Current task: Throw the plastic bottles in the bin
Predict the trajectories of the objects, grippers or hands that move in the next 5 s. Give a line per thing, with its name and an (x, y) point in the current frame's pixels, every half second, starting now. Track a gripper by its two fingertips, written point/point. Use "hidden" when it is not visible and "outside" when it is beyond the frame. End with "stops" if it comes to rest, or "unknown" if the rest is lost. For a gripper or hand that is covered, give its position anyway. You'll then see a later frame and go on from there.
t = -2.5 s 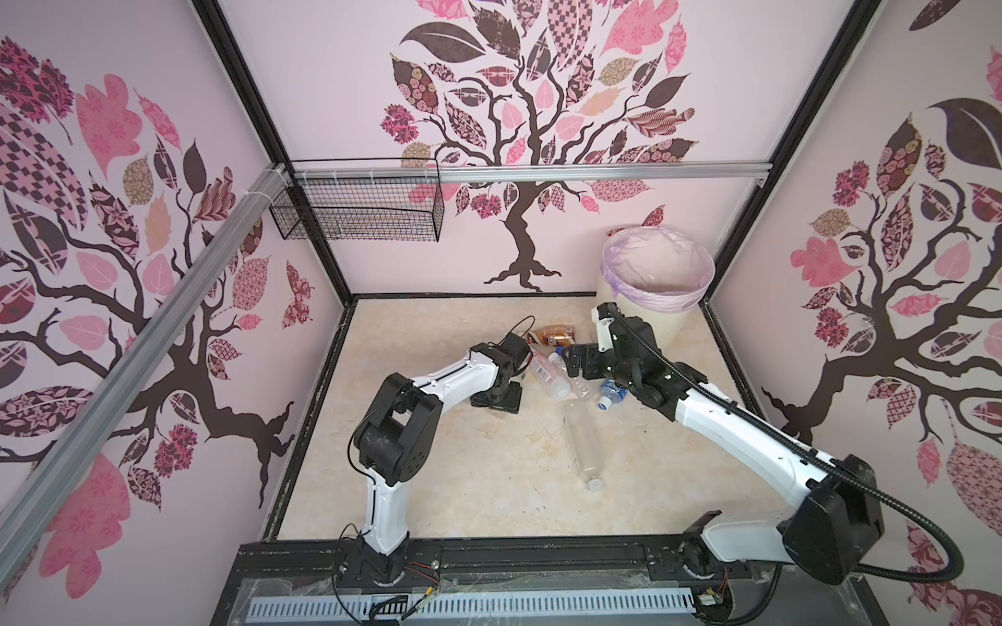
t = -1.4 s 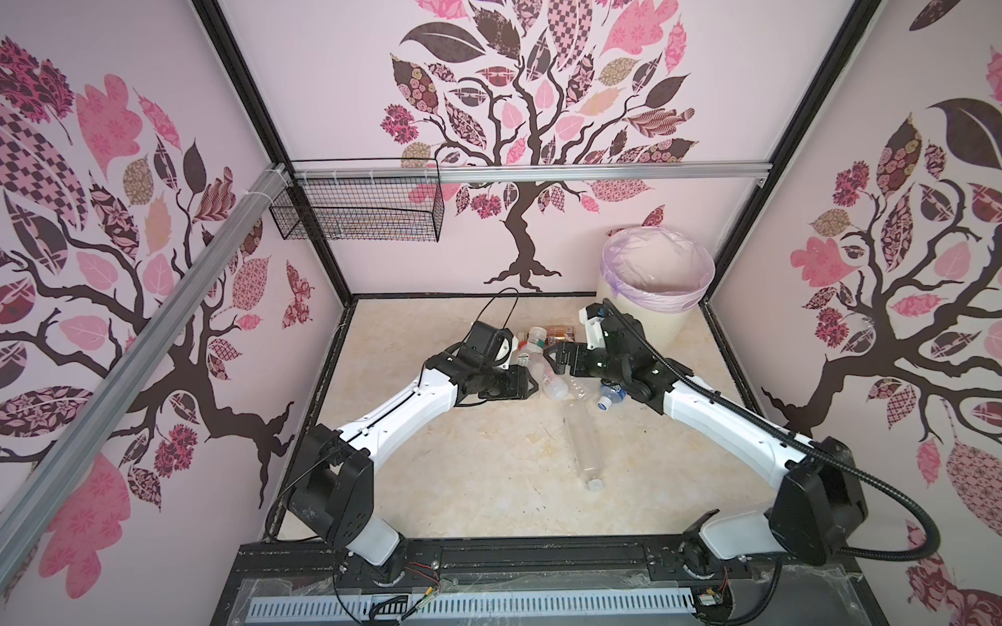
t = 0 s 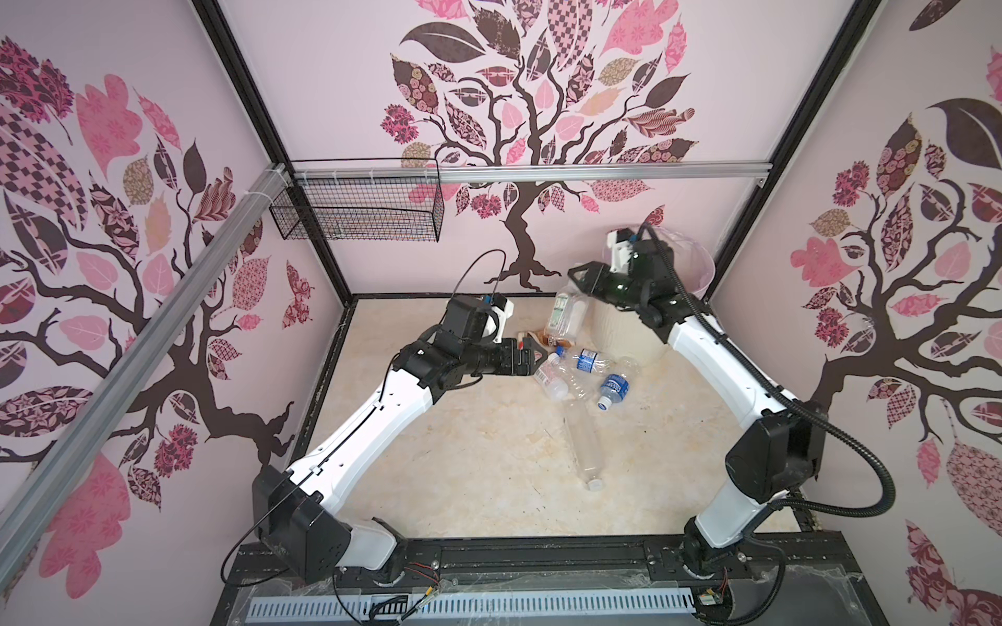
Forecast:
clear bottle with green-white label: (565, 318) (694, 225) hidden hidden hidden hidden hidden hidden hidden hidden hidden
red-capped bottle: (543, 371) (543, 371) (543, 371) (543, 371) (543, 371) (542, 367) (540, 364) (540, 362) (539, 353) (563, 311) (684, 193)
robot's left gripper: (511, 356)/(546, 356) (521, 327)/(557, 328) (521, 329)/(557, 331) (518, 336)/(554, 335) (481, 362)/(510, 343) (467, 382)/(488, 355) (465, 384)/(485, 357) (465, 385)/(485, 358) (465, 384)/(485, 357) (465, 372)/(485, 345) (468, 360)/(489, 335)
robot's right gripper: (571, 271)/(581, 277) (720, 180)/(730, 191) (659, 223)/(683, 246) (664, 209)/(690, 231) (573, 274)/(609, 278) (539, 354)/(574, 345) (533, 382)/(560, 371) (531, 381)/(553, 371) (534, 383)/(549, 376) (550, 321)/(566, 316) (667, 220)/(691, 222)

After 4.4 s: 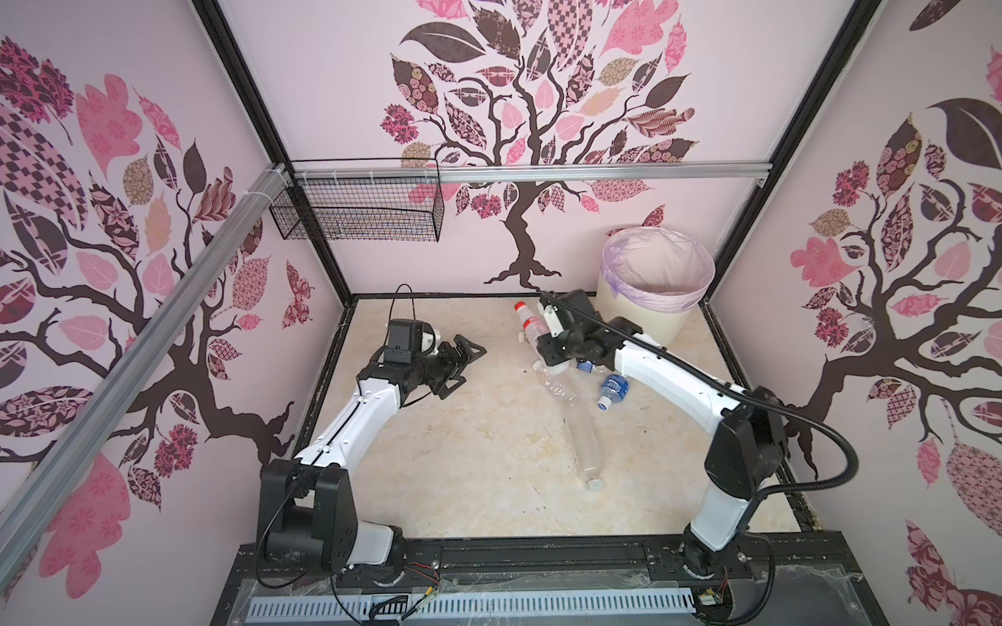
red-capped bottle: (539, 335) (659, 216) (679, 219) (642, 274) (632, 272) hidden (632, 272) stops
robot's left gripper: (465, 378)/(485, 351) (468, 360)/(488, 335) (468, 360)/(489, 335) (469, 361)/(490, 337) (473, 367)/(495, 343) (474, 390)/(498, 366) (467, 409)/(490, 385) (464, 413)/(486, 390) (471, 420)/(498, 396) (467, 423)/(495, 402) (473, 434)/(500, 413)
robot's right gripper: (540, 348)/(555, 342) (646, 233)/(667, 234) (674, 207)/(701, 210) (654, 215)/(703, 220) (645, 223)/(693, 228) (580, 288)/(624, 282) (581, 353)/(622, 346) (592, 375)/(633, 371) (583, 375)/(623, 368) (582, 383)/(622, 377) (572, 429)/(604, 420)

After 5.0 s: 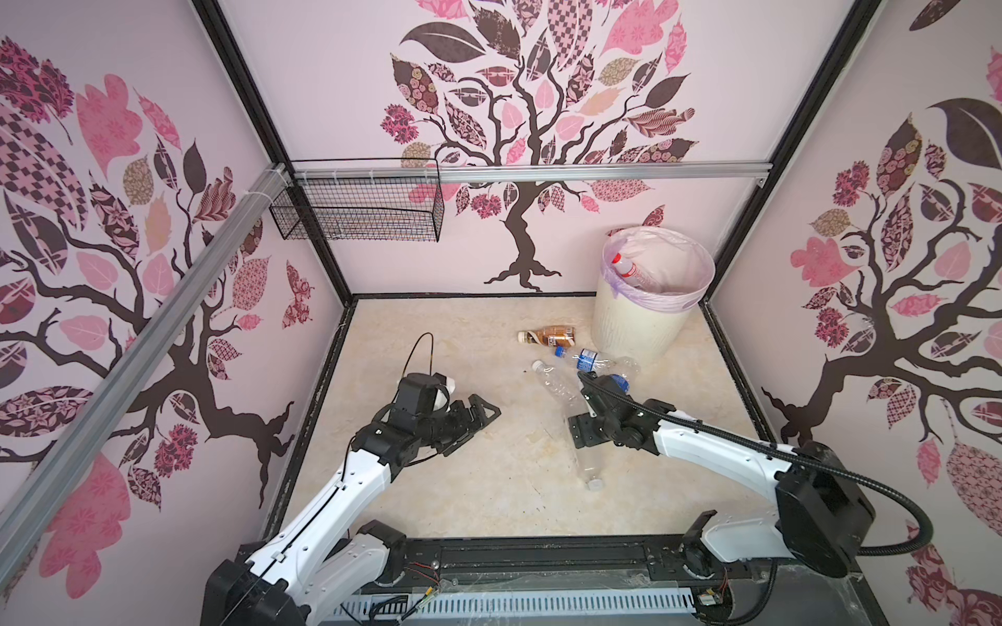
tall clear bottle: (584, 443) (584, 443) (571, 432) (540, 412) (524, 402) (520, 402) (517, 402) (516, 402) (512, 404) stops
small clear bottle: (556, 382) (556, 382) (551, 375) (541, 366) (535, 363) stops
robot's left gripper: (474, 434)/(500, 414) (475, 439)/(501, 419) (469, 436)/(491, 413) (454, 433)/(473, 406) (448, 439)/(468, 409) (448, 440)/(469, 411) (450, 433)/(476, 409) (481, 420)/(515, 406) (491, 420)/(527, 413) (487, 420)/(519, 416) (488, 422)/(512, 419)
robot's right gripper: (571, 430)/(603, 421) (564, 440)/(589, 432) (556, 433)/(575, 428) (520, 408)/(537, 403) (498, 399)/(520, 393) (493, 400)/(523, 392) (510, 371)/(545, 363) (567, 345)/(608, 340) (588, 355)/(629, 351) (591, 354)/(632, 350) (581, 362)/(618, 357)

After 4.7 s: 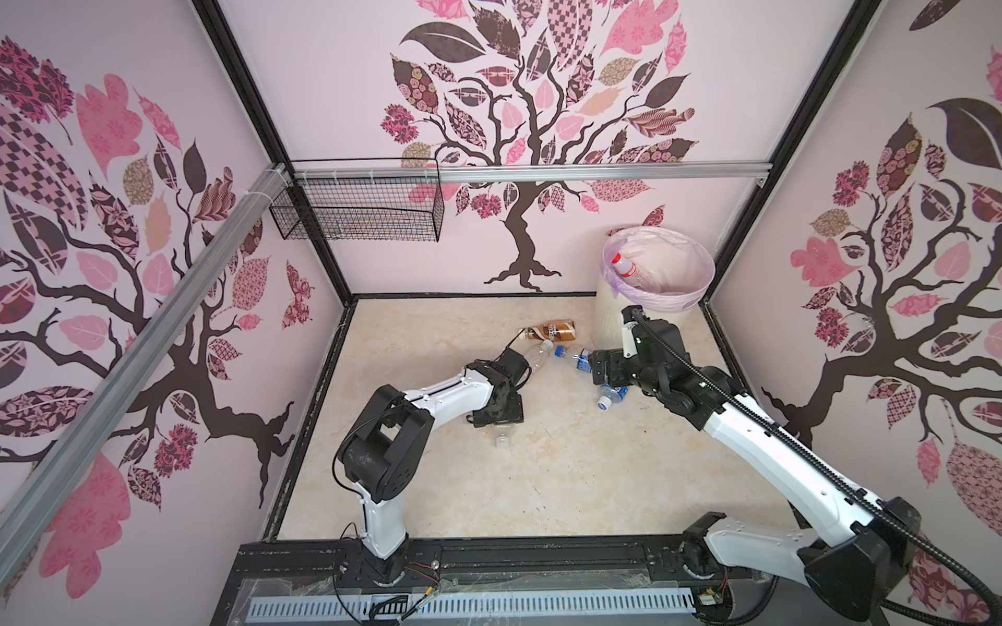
tall clear bottle: (506, 405) (510, 395) (515, 386) (520, 376) (523, 378) (524, 379) (535, 367) (600, 299) (673, 234) (681, 243) (659, 277)
robot's left gripper: (487, 421)/(515, 418) (489, 420)/(512, 418) (499, 399)/(521, 396) (513, 393)/(533, 391) (517, 396)/(537, 395) (516, 397)/(537, 395) (508, 394)/(537, 393) (512, 353)/(550, 353) (526, 323)/(565, 323) (528, 327)/(566, 327) (521, 346)/(558, 344)
robot's right gripper: (589, 358)/(629, 354) (575, 362)/(611, 357) (555, 355)/(585, 356) (535, 353)/(557, 360) (518, 346)/(537, 353) (513, 351)/(529, 356) (519, 341)/(533, 346) (577, 266)/(593, 272) (718, 166)/(733, 179) (673, 210)/(695, 236) (654, 204)/(682, 225)

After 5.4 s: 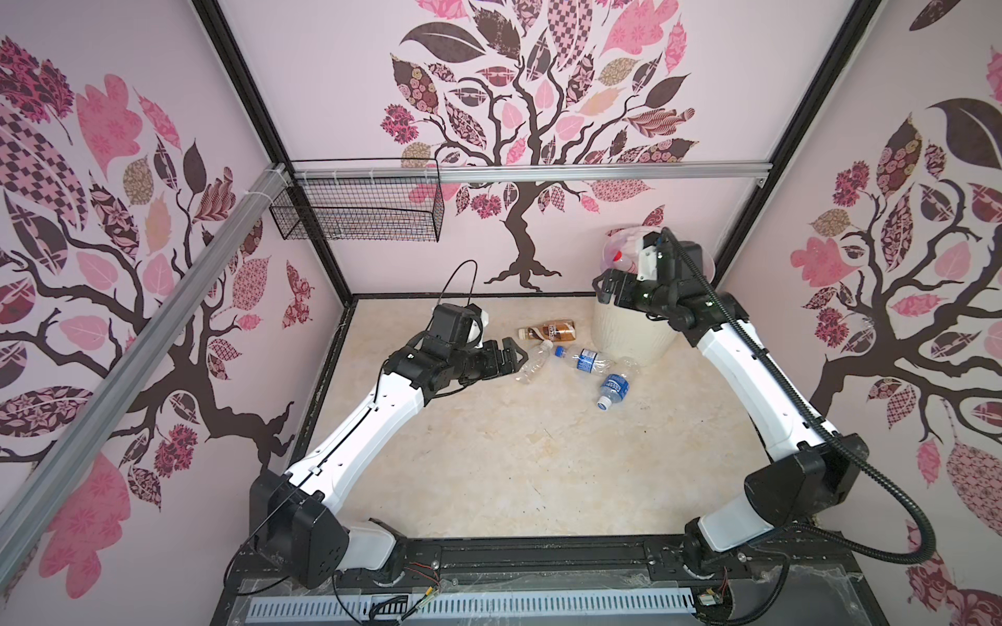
brown coffee bottle: (549, 332) (549, 332) (550, 332) (552, 335) (555, 342) (554, 342) (554, 341) (552, 340) (552, 332) (557, 308) (589, 255)
robot's left gripper: (493, 368)/(527, 358) (476, 396)/(503, 376) (480, 402)/(506, 381) (474, 402)/(500, 381) (475, 405)/(501, 384) (475, 403)/(501, 383) (474, 402)/(500, 382) (475, 402)/(501, 382) (477, 397)/(502, 377) (477, 386)/(502, 366) (499, 346)/(526, 330)
robot's right gripper: (592, 283)/(628, 290) (544, 327)/(580, 321) (524, 312)/(557, 304) (522, 327)/(552, 319) (527, 339)/(557, 332) (529, 342)/(559, 336) (536, 339)/(564, 333) (544, 344)/(563, 339) (545, 342)/(562, 338) (547, 316)/(565, 312) (575, 272)/(595, 269)

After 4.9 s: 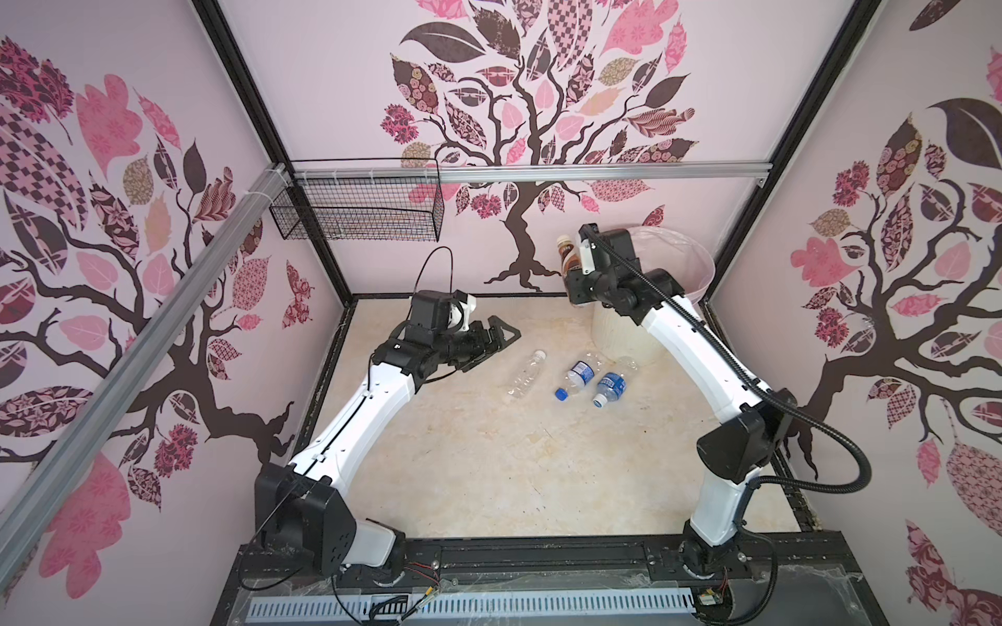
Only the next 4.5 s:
brown coffee bottle: (575, 268) (683, 181) (703, 200) (643, 280) stops
robot's left gripper: (493, 352)/(520, 335) (521, 304)/(549, 290) (525, 297)/(553, 284) (523, 311)/(551, 297) (510, 335)/(543, 324) (488, 377)/(524, 371) (490, 386)/(525, 383) (504, 389)/(537, 388) (508, 390)/(534, 389) (519, 390)/(538, 388)
robot's right gripper: (568, 281)/(587, 277) (672, 194)/(699, 195) (670, 213)/(708, 218) (662, 214)/(710, 221) (612, 250)/(658, 250) (584, 323)/(624, 320) (577, 338)/(615, 335) (579, 340)/(618, 337) (574, 350)/(611, 345) (573, 365)/(608, 361)

